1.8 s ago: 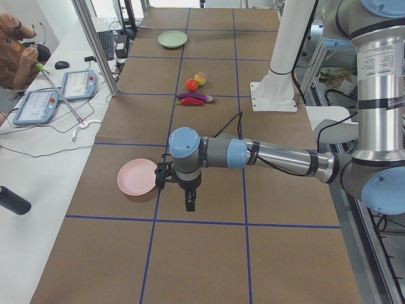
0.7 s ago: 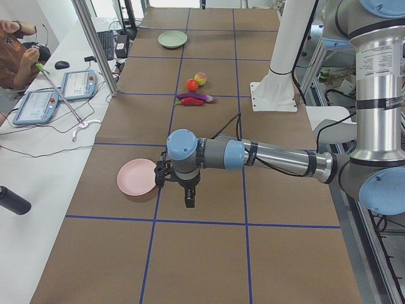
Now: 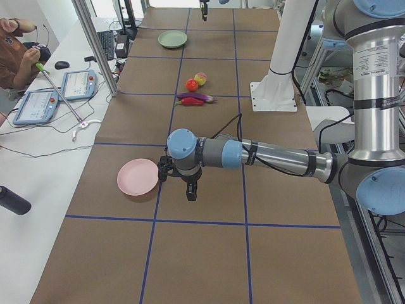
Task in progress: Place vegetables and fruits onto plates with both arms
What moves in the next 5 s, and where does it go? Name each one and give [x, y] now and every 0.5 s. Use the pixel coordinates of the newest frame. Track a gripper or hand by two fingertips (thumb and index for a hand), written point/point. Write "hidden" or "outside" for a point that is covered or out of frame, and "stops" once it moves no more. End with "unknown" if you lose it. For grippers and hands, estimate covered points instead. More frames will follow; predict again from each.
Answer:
yellow-pink peach: [201, 79] [201, 79] [201, 79] [201, 79] [201, 79] [201, 79] hidden hidden [183, 54] [181, 49] [179, 42]
human hand (bare wrist) on the left: [36, 51]/[40, 50] [36, 51]/[40, 50] [36, 51]/[39, 50] [35, 50]/[39, 50] [35, 50]/[38, 49] [31, 48]/[33, 47] [20, 44]/[18, 42] [8, 41]/[3, 37] [8, 39]/[3, 35] [15, 46]/[12, 44] [26, 57]/[27, 59]
human hand (with wristwatch) on the right: [4, 27]/[1, 22] [3, 25]/[0, 20] [3, 23]/[0, 18] [3, 22]/[0, 17] [3, 20]/[0, 15] [4, 22]/[2, 16] [8, 28]/[5, 22] [11, 34]/[8, 27] [11, 31]/[8, 25] outside outside
robot's left gripper: [194, 196]/[196, 175] [192, 188]/[195, 167] [190, 165]/[193, 146] [196, 140]/[195, 124] [198, 133]/[196, 117] [199, 130]/[197, 115] [200, 129]/[198, 115] [202, 118]/[200, 105] [200, 107]/[199, 95] [194, 105]/[194, 94] [193, 106]/[193, 97]
robot's right gripper: [205, 22]/[204, 20] [203, 34]/[202, 32] [202, 53]/[203, 50] [206, 70]/[206, 65] [205, 77]/[205, 72] [203, 81]/[203, 75] [201, 83]/[201, 77] [198, 81]/[199, 76] [187, 65]/[190, 61] [178, 47]/[181, 43] [176, 39]/[178, 34]

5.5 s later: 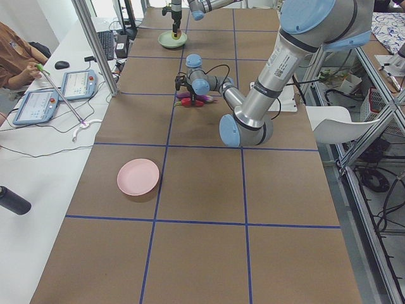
red chili pepper: [190, 102] [189, 99] [183, 106] [167, 131] [151, 156] [139, 173] [138, 174] stops
human hand (bare wrist) on the left: [37, 68]/[42, 74] [42, 68]/[47, 73] [44, 67]/[51, 72] stops
robot's left gripper: [193, 105]/[193, 99] [192, 103]/[192, 100] [186, 100]/[186, 97] [174, 121]/[174, 117] [150, 156]/[149, 152] [142, 177]/[140, 173] [139, 174]/[135, 163] [138, 168]/[133, 155] [139, 164]/[134, 151] stops
robot's right gripper: [176, 38]/[178, 33] [177, 37]/[179, 32] [180, 38]/[182, 32] [178, 35]/[180, 30] [180, 43]/[183, 39] [185, 56]/[189, 52] [191, 71]/[197, 67] [191, 78]/[200, 76] [190, 82]/[200, 80] [189, 82]/[198, 81] [188, 84]/[197, 83]

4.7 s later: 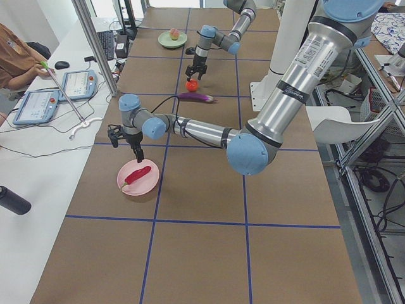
round red fruit: [192, 85] [192, 84] [193, 84] [191, 79] [183, 64] [174, 50] [172, 43] [173, 39] [174, 36] [171, 37] [168, 38]
robot's left gripper: [140, 162]/[134, 149] [140, 160]/[134, 147] [150, 140]/[144, 128] [177, 113]/[171, 101] [189, 104]/[185, 93] [195, 100]/[193, 89] [194, 97]/[195, 87] [193, 97]/[194, 87] [191, 98]/[194, 90] [192, 100]/[195, 92] [193, 100]/[196, 94]
robot's right gripper: [188, 83]/[198, 81] [188, 85]/[197, 83] [188, 86]/[197, 84] [186, 84]/[194, 83] [174, 67]/[182, 66] [169, 51]/[176, 49] [169, 41]/[173, 37] [170, 39]/[174, 34] [172, 39]/[176, 34] [174, 39]/[178, 34] [171, 37]/[175, 32]

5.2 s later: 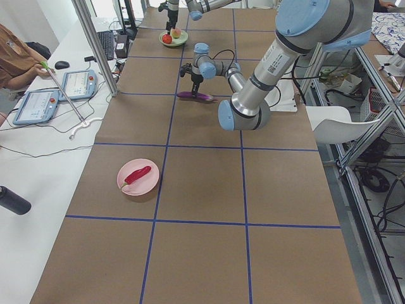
purple eggplant: [196, 96] [188, 101] [177, 120] [163, 148] [150, 175] [147, 175] stops
robot's left gripper: [193, 99]/[195, 94] [186, 97]/[187, 93] [176, 126]/[175, 122] [159, 157]/[156, 153] [153, 177]/[149, 173] [151, 181]/[143, 174] [146, 172]/[135, 161] [152, 164]/[145, 149] [160, 182]/[162, 164] [175, 205]/[177, 184] [189, 207]/[190, 184]
robot's right gripper: [169, 36]/[174, 30] [168, 32]/[172, 27] [172, 32]/[177, 27] [174, 31]/[178, 27] [174, 29]/[179, 26] [174, 29]/[179, 26] [175, 29]/[180, 26] [176, 25]/[180, 21] [184, 12]/[185, 7] [196, 9]/[196, 4] [204, 10]/[202, 6]

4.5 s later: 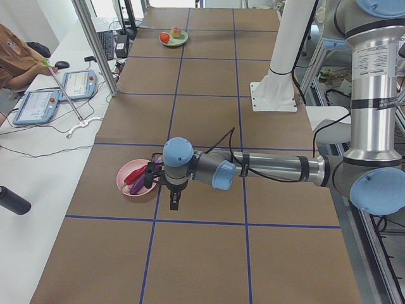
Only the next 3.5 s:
robot's left gripper: [175, 205]/[177, 184] [189, 207]/[190, 184] [193, 213]/[193, 191] [194, 212]/[195, 190] [194, 210]/[195, 188] [194, 208]/[195, 187] [197, 209]/[197, 187] [198, 209]/[198, 187]
robot's right gripper: [196, 9]/[196, 4] [204, 10]/[202, 6] stops

